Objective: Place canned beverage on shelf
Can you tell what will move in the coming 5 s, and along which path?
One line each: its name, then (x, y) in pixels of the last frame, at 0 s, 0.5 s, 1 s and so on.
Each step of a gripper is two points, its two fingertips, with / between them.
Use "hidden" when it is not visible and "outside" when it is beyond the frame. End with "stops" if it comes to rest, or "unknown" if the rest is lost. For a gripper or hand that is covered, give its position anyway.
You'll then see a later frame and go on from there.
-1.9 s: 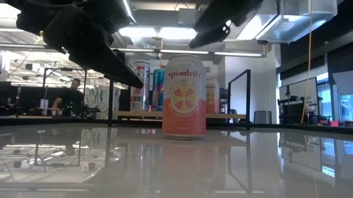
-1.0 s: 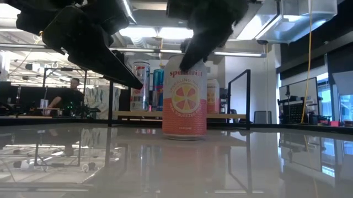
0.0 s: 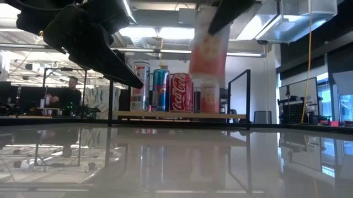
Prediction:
pink and white Spindrift can: (210, 43) (217, 41) (214, 66) (212, 83) (211, 90) (212, 93) stops
robot's left gripper: (143, 87)/(134, 80) (143, 87)/(136, 80) (143, 87)/(136, 80) (143, 87)/(136, 80) (143, 87)/(136, 80) (144, 86)/(137, 79) (144, 86)/(137, 79) (144, 86)/(137, 79) (154, 74)/(150, 63) (145, 41)/(144, 36) (124, 48)/(124, 48)
robot's right gripper: (209, 34)/(203, 42) (214, 36)/(216, 39) (208, 66)/(209, 69) (209, 74)/(208, 76) (209, 84)/(208, 84) (209, 88)/(208, 88) (210, 89)/(208, 88) (210, 75)/(209, 75) (209, 45)/(214, 53) (237, 21)/(236, 24) (275, 18)/(273, 19)

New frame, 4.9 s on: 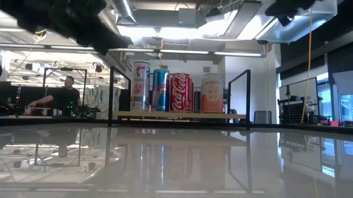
robot's left gripper: (130, 45)/(130, 44) (106, 47)/(106, 47) (101, 44)/(100, 44) (101, 43)/(101, 43) (94, 43)/(94, 43) (87, 46)/(87, 46) (91, 47)/(91, 47) stops
robot's right gripper: (264, 13)/(263, 15) (282, 15)/(281, 17) (273, 42)/(272, 43) (275, 62)/(274, 63) (276, 57)/(276, 58) stops

